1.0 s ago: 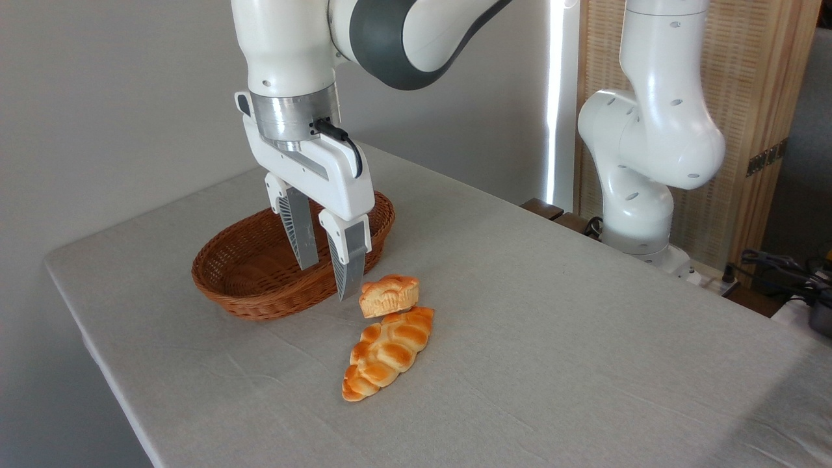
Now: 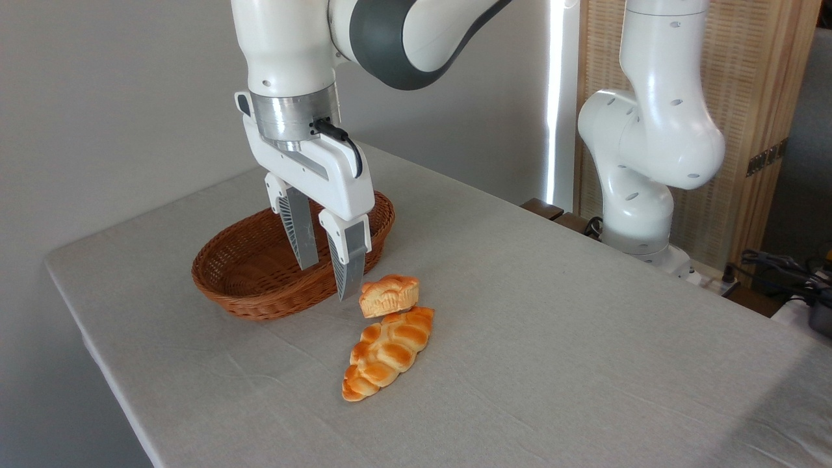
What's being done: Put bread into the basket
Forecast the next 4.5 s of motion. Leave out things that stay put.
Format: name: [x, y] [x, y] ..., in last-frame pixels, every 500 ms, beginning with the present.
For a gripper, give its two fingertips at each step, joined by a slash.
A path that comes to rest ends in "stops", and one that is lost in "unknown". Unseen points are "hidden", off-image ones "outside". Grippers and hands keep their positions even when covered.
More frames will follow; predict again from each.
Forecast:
small round bread bun: [389, 296] [389, 296] [389, 296] [389, 296] [389, 296] [385, 292] [358, 268] [330, 244] [286, 230] [296, 273]
robot gripper: [308, 269]/[346, 300] [317, 269]/[354, 300] [326, 268]/[362, 299] [345, 266]/[380, 298] [373, 286]/[403, 313] [374, 289]/[399, 313] [347, 260]/[369, 285] [320, 231]/[338, 256] [276, 218]/[294, 243] [263, 225]/[291, 254]

